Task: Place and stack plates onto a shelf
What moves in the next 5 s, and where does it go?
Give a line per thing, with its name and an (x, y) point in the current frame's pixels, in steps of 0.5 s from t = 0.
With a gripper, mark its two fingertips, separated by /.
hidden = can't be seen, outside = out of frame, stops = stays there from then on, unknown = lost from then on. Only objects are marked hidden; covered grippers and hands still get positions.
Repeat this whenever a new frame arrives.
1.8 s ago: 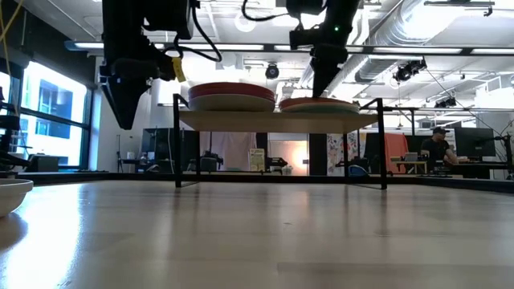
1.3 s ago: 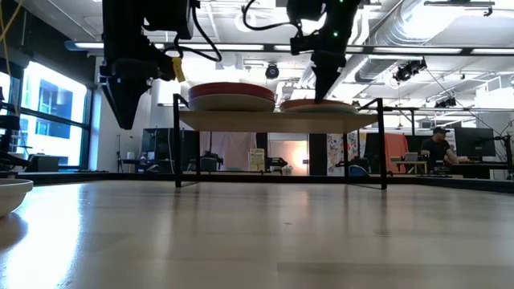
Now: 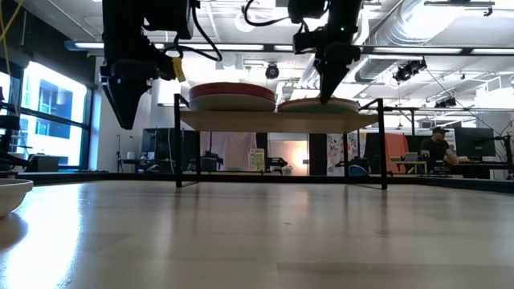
robot's left gripper: (126, 127)/(129, 128) (126, 127)/(129, 128) (125, 127)/(128, 128) (125, 126)/(128, 128) (121, 127)/(124, 128) (93, 122)/(90, 120) (25, 109)/(3, 104) outside outside outside outside
robot's right gripper: (323, 104)/(323, 104) (314, 88)/(314, 88) (321, 102)/(321, 102) (319, 107)/(318, 107) (314, 82)/(314, 83) (337, 65)/(338, 70) (351, 38)/(351, 46) (351, 14)/(352, 24) stops

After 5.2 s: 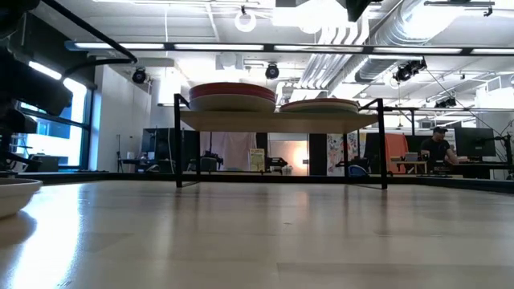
white plate: (8, 197) (13, 178) (81, 111) (137, 97) (160, 69) (162, 79) (163, 90) (172, 91) (184, 98) (190, 106) (200, 109)
robot's left gripper: outside outside (69, 131)/(69, 131) (117, 120)/(117, 120) (133, 100)/(133, 100) (131, 104)/(131, 104) (137, 113)/(137, 113) (143, 110)/(143, 110) (148, 108)/(149, 107) (152, 104)/(154, 99) (155, 97)/(161, 84)
robot's right gripper: (352, 12)/(353, 22) (352, 13)/(353, 22) (328, 25)/(333, 33) (277, 26)/(285, 34) (257, 43)/(267, 52) (242, 47)/(253, 56) (244, 73)/(255, 81) (249, 83)/(251, 85) (258, 87)/(258, 87) stops

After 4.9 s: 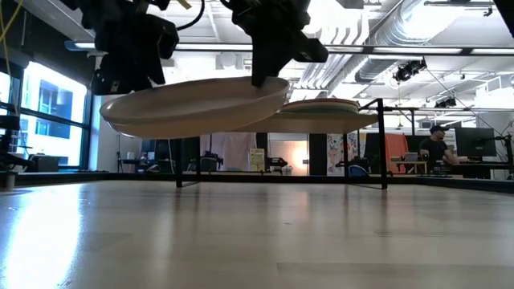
white plate: (195, 108) (217, 116) (245, 103) (274, 86) (304, 69) (310, 82) (314, 92) (316, 97) (316, 100) stops
robot's left gripper: (155, 100)/(161, 87) (160, 83)/(166, 69) (165, 65)/(170, 51) (174, 75)/(179, 63) (179, 82)/(183, 73) (180, 86)/(185, 78) (180, 87)/(185, 78) (177, 89)/(182, 81) stops
robot's right gripper: (260, 87)/(260, 87) (273, 91)/(273, 91) (291, 60)/(291, 60) (307, 51)/(307, 51) (329, 64)/(329, 64) (339, 82)/(339, 82) (342, 96)/(342, 96) (344, 98)/(344, 98) (341, 103)/(341, 103) (338, 105)/(343, 107) (339, 102)/(345, 106)

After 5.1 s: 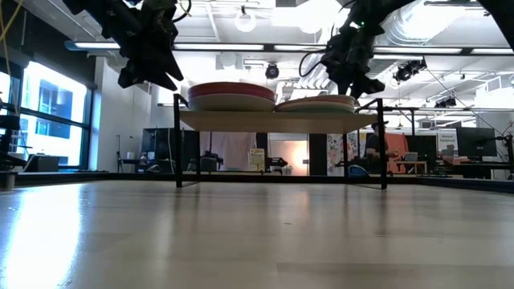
robot's left gripper: (176, 89)/(181, 81) (176, 89)/(181, 81) (176, 89)/(181, 81) (169, 57)/(171, 47) (124, 28)/(125, 19) (110, 31)/(107, 20) (126, 71)/(121, 62) (132, 92)/(129, 85) stops
robot's right gripper: (340, 102)/(347, 106) (346, 96)/(353, 101) (338, 97)/(345, 102) (328, 58)/(332, 65) (307, 1)/(309, 10) (287, 13)/(289, 25) (298, 19)/(295, 33) (340, 58)/(334, 70) (380, 76)/(370, 88) (391, 121)/(383, 134) (400, 143)/(394, 154)

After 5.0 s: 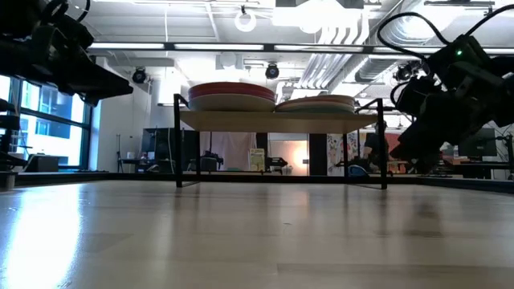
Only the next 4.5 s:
robot's left gripper: (133, 91)/(129, 86) (127, 85)/(121, 79) (128, 84)/(121, 78) (135, 70)/(129, 63) stops
robot's right gripper: (400, 143)/(394, 154) (407, 90)/(398, 102) (431, 14)/(417, 28) (439, 10)/(423, 24) stops

